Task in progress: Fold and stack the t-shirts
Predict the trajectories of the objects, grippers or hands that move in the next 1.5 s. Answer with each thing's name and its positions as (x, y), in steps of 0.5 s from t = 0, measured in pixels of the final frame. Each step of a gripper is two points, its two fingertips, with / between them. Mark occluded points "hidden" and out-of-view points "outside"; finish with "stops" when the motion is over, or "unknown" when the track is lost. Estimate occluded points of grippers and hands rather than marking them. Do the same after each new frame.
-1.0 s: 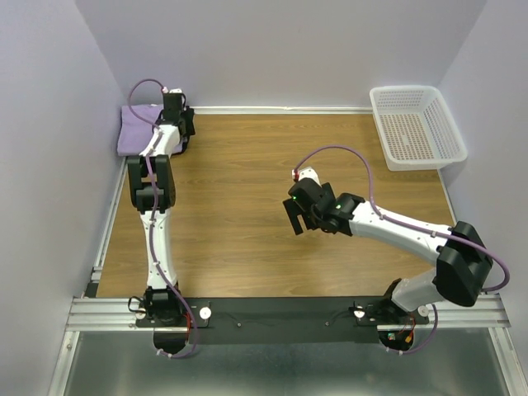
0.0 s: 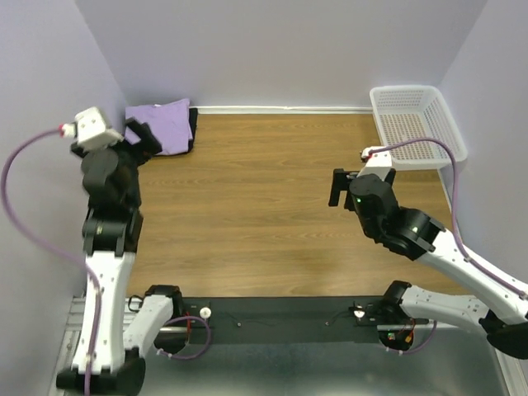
robot's left gripper: (115, 138)/(146, 124) (97, 203)/(125, 184) (109, 212)/(135, 194) (106, 208)/(131, 191)
robot's right gripper: (335, 183)/(366, 183) (371, 188)/(403, 194) (385, 194)/(415, 205) (385, 194)/(415, 205)

